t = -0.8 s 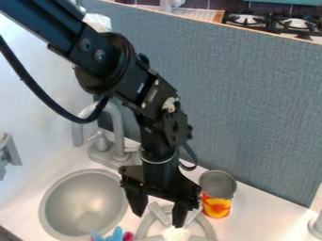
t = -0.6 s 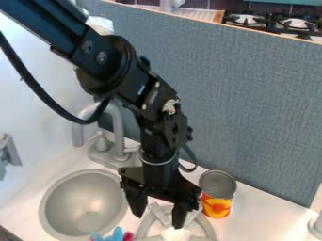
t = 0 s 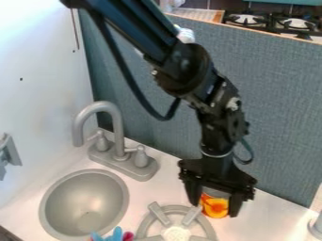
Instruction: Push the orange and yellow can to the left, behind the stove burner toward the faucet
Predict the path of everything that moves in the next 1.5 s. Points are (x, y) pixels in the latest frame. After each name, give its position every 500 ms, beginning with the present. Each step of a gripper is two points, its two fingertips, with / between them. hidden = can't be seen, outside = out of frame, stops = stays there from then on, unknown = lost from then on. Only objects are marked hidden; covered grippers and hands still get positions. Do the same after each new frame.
orange and yellow can: (217, 194) (213, 193) (200, 189) (187, 185)
black robot gripper: (195, 205)/(233, 216) (234, 204)/(268, 214) (220, 206)/(253, 216) (207, 207)/(237, 218)

